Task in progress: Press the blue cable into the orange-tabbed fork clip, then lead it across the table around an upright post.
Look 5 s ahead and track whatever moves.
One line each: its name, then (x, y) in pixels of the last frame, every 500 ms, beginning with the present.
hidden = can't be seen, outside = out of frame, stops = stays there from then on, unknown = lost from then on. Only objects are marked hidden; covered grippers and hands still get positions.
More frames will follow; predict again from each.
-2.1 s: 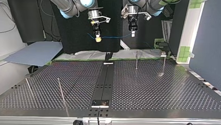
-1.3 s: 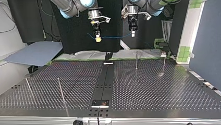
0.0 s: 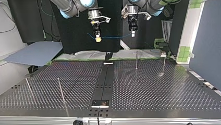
blue cable: (121, 37) (121, 37) (121, 36) (121, 34) (120, 33) (119, 33) (118, 32) (120, 36) (122, 40) (124, 43) (126, 43)
robot's left gripper: (133, 36) (133, 36) (133, 35) (132, 32) (132, 32) (132, 32) (128, 31) (130, 35) (134, 39) (140, 42) (143, 43)
robot's right gripper: (99, 40) (99, 40) (99, 40) (100, 36) (100, 35) (100, 35) (95, 34) (93, 39) (96, 42) (101, 45) (102, 46)

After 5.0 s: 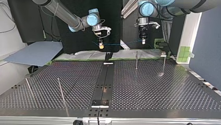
blue cable: (126, 43) (126, 45) (126, 48) (126, 48) (127, 49) (127, 50) stops
robot's left gripper: (143, 43) (141, 41) (140, 44) (140, 46) (142, 48) (143, 50) (144, 50) (144, 50) stops
robot's right gripper: (102, 46) (103, 49) (103, 51) (102, 51) (103, 52) (103, 53) (104, 54) stops

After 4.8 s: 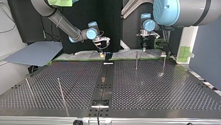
blue cable: (127, 51) (126, 52) (126, 53) (126, 52) (126, 51) (126, 51) (125, 52) (125, 52) (125, 52) (125, 53) (124, 56)
robot's left gripper: (144, 51) (144, 53) (145, 56) (146, 57) (146, 54) (144, 52) (145, 55) (145, 56) (144, 56) (144, 55) (144, 59)
robot's right gripper: (102, 55) (101, 56) (99, 56) (99, 54) (100, 54) (100, 54) (99, 54) (99, 54) (98, 54) (98, 55) (96, 56)

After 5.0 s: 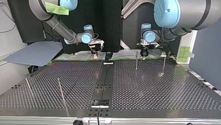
robot's left gripper: (144, 59) (147, 60) (146, 61) (145, 57) (142, 53) (143, 51) (142, 52) (141, 52) (140, 52) (139, 51) (138, 51)

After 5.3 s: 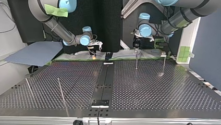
blue cable: (124, 56) (124, 56) (124, 56) (124, 56) (124, 56) (124, 57) (124, 57) (124, 57) (123, 57) (122, 58) (119, 60)
robot's left gripper: (135, 50) (131, 49) (132, 50) (130, 53) (130, 57) (128, 58) stops
robot's right gripper: (94, 57) (94, 57) (94, 57) (93, 57) (93, 57) (93, 57) (93, 57) (93, 57) (93, 57) (91, 61) (89, 69)

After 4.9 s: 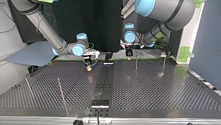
blue cable: (120, 59) (117, 61) (113, 67) (110, 71) (106, 76) (103, 80) (97, 84) (92, 89) (87, 93) (84, 93) (82, 90)
robot's left gripper: (129, 59) (129, 59) (127, 59) (124, 64) (123, 66) (118, 71) (113, 77) (106, 83) (101, 89) (98, 89) (97, 88)
robot's right gripper: (90, 67) (87, 77) (84, 82) (78, 89) (72, 93) (70, 93) (65, 94) (61, 95) (57, 94) (54, 92) (51, 92)

